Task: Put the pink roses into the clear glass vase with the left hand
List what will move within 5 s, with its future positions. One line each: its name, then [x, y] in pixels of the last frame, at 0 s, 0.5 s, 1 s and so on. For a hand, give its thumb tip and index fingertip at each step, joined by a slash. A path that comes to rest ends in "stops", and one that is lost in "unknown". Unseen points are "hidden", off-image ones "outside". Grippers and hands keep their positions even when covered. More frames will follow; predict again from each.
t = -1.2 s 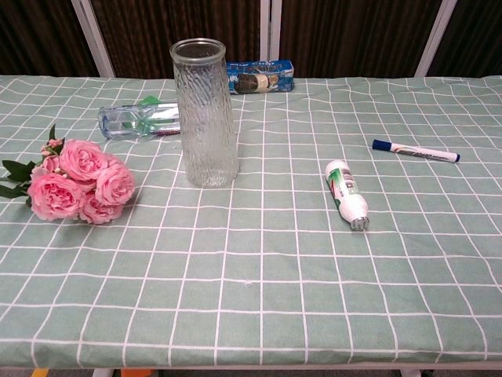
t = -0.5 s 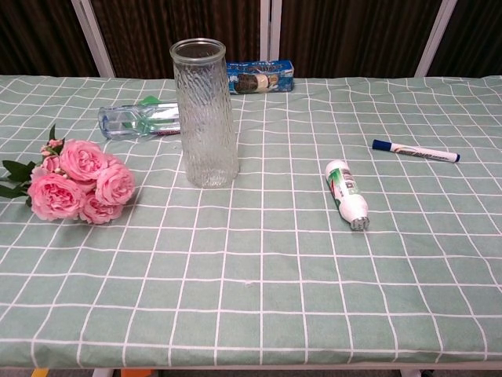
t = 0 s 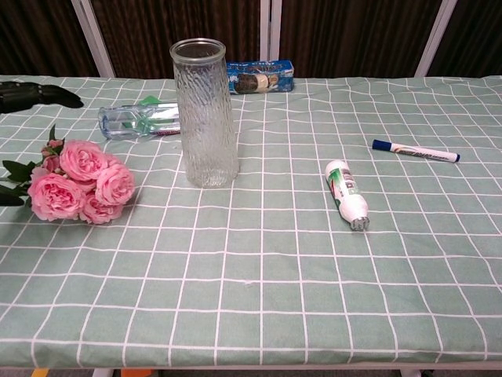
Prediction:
pink rose bouquet: [69, 179] [69, 179] [67, 181] [69, 183] [66, 181] [48, 150] [17, 60] hidden hidden hidden [178, 10]
left robot hand: [22, 202]/[82, 104] [57, 213]/[113, 127] [63, 223]/[123, 142] [73, 229]/[133, 153] [82, 214]/[134, 148] [67, 165]/[108, 105] [42, 115]/[74, 52] outside outside outside outside

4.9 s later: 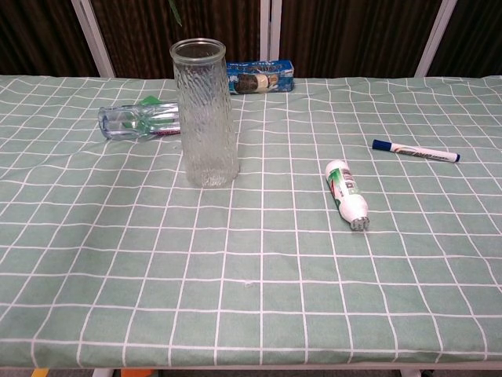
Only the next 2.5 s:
pink rose bouquet: [173, 8] [173, 15] [167, 23] [175, 34] [188, 45] [189, 49]

